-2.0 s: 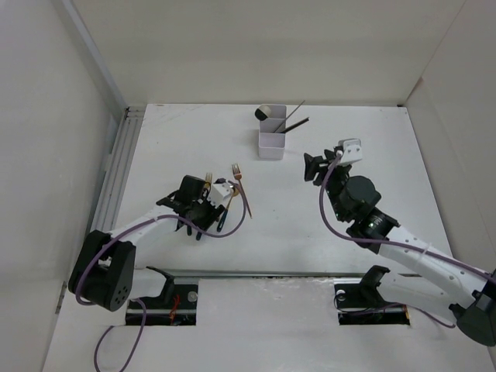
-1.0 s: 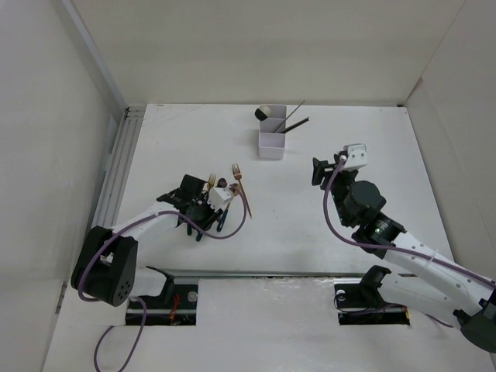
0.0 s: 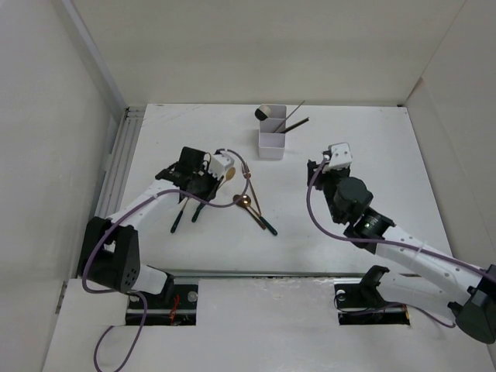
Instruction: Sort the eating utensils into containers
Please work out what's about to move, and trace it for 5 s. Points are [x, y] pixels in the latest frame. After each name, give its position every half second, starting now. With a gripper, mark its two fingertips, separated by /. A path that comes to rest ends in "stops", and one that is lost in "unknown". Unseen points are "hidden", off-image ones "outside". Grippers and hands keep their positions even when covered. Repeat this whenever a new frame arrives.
light brown spoon: [219, 186] [245, 117] [271, 84] [282, 86] [279, 90] hidden hidden [270, 113] stops
dark wooden spoon: [250, 212] [250, 212] [250, 212] [250, 212] [250, 212] [250, 212] [250, 212] [247, 214] [242, 220] [242, 220] [239, 222]
robot's left gripper: [213, 194]/[215, 196] [242, 118]/[244, 120] [272, 93]/[274, 94] [279, 90]/[282, 91] [276, 97]/[282, 101] [274, 97]/[287, 107] [242, 66]/[262, 77] [165, 147]/[188, 146] [155, 158]/[178, 154] [159, 163]/[182, 159] [160, 164]/[182, 161]
robot's right gripper: [309, 159]/[328, 155] [311, 131]/[329, 127] [313, 109]/[328, 105] [326, 104]/[342, 100] [329, 104]/[345, 100] [324, 106]/[342, 100] [286, 133]/[300, 123] [253, 201]/[254, 200] [261, 218]/[263, 216] [256, 223]/[262, 217] [258, 225]/[263, 220]

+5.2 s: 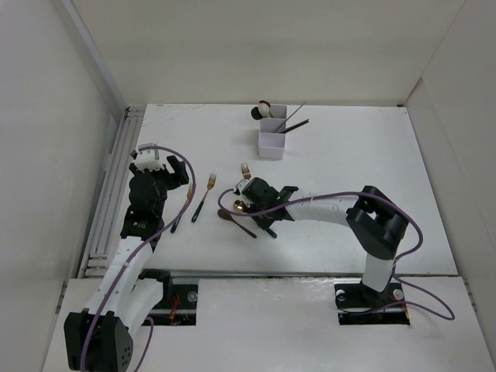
gold spoon with green handle: [255, 219] [252, 215] [250, 124] [272, 82] [275, 89] [273, 101] [270, 109] stops
dark wooden spoon: [237, 223] [230, 232] [230, 232] [230, 232] [230, 232] [230, 232] [230, 232] [230, 232] [230, 232] [230, 232] [228, 224]
robot's left gripper: [160, 165]/[183, 161] [159, 165]/[182, 161] [152, 168]/[174, 163] [155, 152]/[176, 147] [156, 147]/[178, 143] [155, 144]/[177, 140] [155, 144]/[178, 140] [151, 149]/[175, 145] [145, 164]/[169, 158] [142, 170]/[166, 163] [143, 173]/[167, 166]
robot's right gripper: [260, 224]/[261, 223] [256, 219]/[257, 218] [259, 102]/[261, 101] [273, 94]/[275, 93] [275, 97]/[276, 96] [276, 103]/[278, 103] [272, 108]/[279, 106] [252, 115]/[263, 105] [226, 229]/[225, 214] [228, 234]/[228, 222] [224, 232]/[224, 232]

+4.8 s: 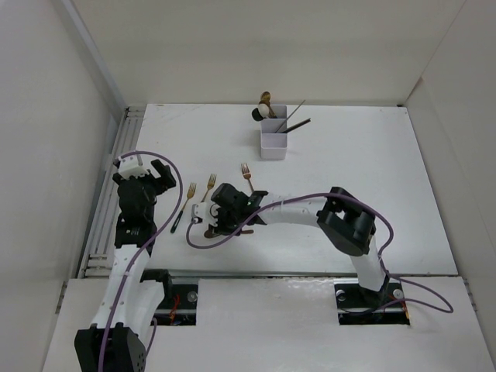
dark wooden spoon: [229, 232] [227, 211] [242, 168] [261, 130] [281, 93] [278, 104] [276, 110] hidden [276, 111] stops
gold fork with green handle: [183, 208] [183, 208] [183, 208] [183, 208] [183, 208] [183, 208] [183, 208] [183, 208] [183, 207] [181, 205] [184, 176]
robot's left gripper: [143, 173]/[167, 166] [143, 173]/[167, 166] [145, 169]/[169, 163] [152, 151]/[176, 148] [154, 148]/[177, 145] [153, 144]/[176, 142] [150, 163]/[173, 163] [160, 190]/[181, 196] [168, 204]/[184, 216] [174, 209]/[181, 214] [175, 201]/[177, 202]
robot's right gripper: [224, 233]/[224, 232] [221, 223]/[221, 223] [249, 116]/[249, 116] [273, 84]/[273, 84] [281, 82]/[281, 82] [274, 100]/[279, 99] [260, 98]/[273, 93] [241, 157]/[256, 146] [252, 184]/[267, 174] [257, 179]/[273, 169] [259, 171]/[275, 160]

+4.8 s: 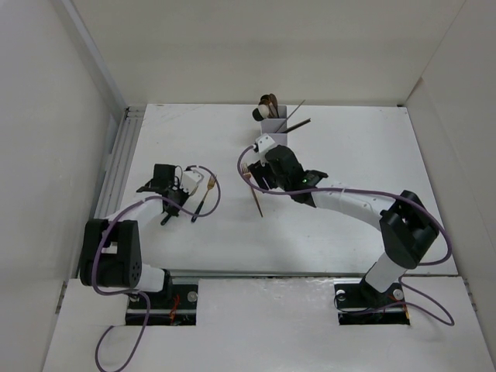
gold fork with green handle: [180, 204] [187, 148] [231, 106] [270, 113] [272, 121] [275, 127] [279, 133] hidden hidden [281, 135] [281, 135]
robot's left gripper: [176, 207]/[178, 208] [176, 172]/[178, 173] [231, 114]/[233, 115] [271, 118]/[272, 120] [270, 126]/[271, 127] [270, 126]/[272, 127] [263, 123]/[276, 130] [241, 99]/[258, 109] [156, 140]/[178, 138] [153, 164]/[175, 160] [152, 165]/[174, 161]
robot's right gripper: [259, 178]/[275, 166] [261, 155]/[278, 145] [304, 113]/[323, 107] [329, 109]/[350, 105] [335, 106]/[356, 101] [336, 105]/[358, 100] [340, 103]/[362, 98] [293, 121]/[313, 112] [237, 179]/[249, 169] [249, 187]/[257, 183] [250, 184]/[250, 184]

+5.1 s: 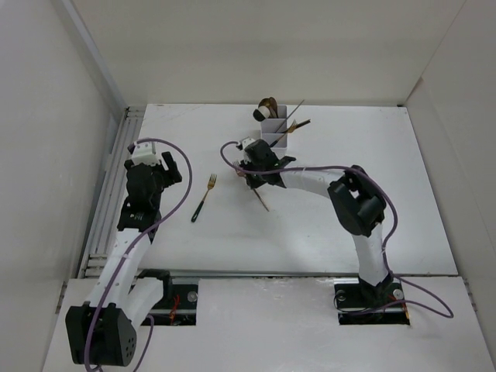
gold fork with green handle: [281, 135] [281, 135] [281, 135] [281, 135] [281, 135] [282, 143] [283, 146] stops
gold fork with green handle: [204, 198] [204, 198] [204, 198] [204, 198] [204, 198] [204, 198] [204, 198] [204, 198] [204, 198] [208, 193] [235, 121]
copper fork: [251, 186] [264, 138] [273, 117] [276, 116] [277, 116] [282, 125] [284, 130] stops
robot's left gripper: [152, 166]/[174, 162] [155, 164]/[176, 160] [160, 149]/[180, 146] [164, 149]/[184, 147] [165, 148]/[185, 146] [165, 148]/[185, 146] [170, 149]/[188, 149] [193, 181]/[208, 196] [196, 200]/[205, 211] [203, 198]/[205, 199] [234, 126]/[236, 128]
robot's right gripper: [249, 181]/[249, 181] [268, 110]/[268, 110] [272, 118]/[272, 118] [276, 108]/[276, 108] [277, 113]/[277, 113] [277, 128]/[281, 127] [277, 123]/[285, 122] [279, 108]/[290, 105] [286, 114]/[298, 110] [291, 117]/[303, 113] [315, 108]/[329, 105]

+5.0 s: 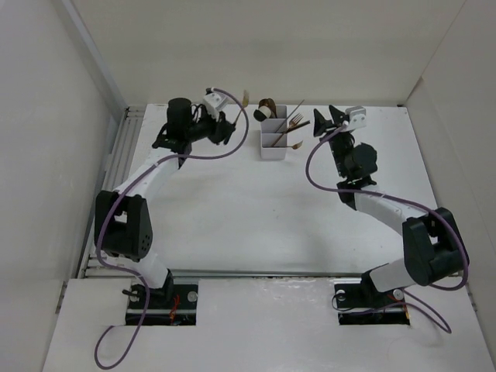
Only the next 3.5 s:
gold fork with green handle: [236, 118] [270, 118] [284, 115] [285, 136] [288, 144] stops
robot's left gripper: [234, 126]/[236, 128] [280, 124]/[282, 126] [282, 119]/[283, 120] [273, 122]/[281, 130] [269, 119]/[281, 130] [179, 82]/[205, 85] [130, 167]/[157, 161] [127, 170]/[155, 163]
robot's right gripper: [315, 108]/[329, 105] [342, 82]/[356, 79] [353, 84]/[367, 82] [354, 84]/[368, 81] [355, 83]/[376, 79] [375, 91]/[404, 94] [392, 138]/[419, 151] [401, 149]/[430, 163]

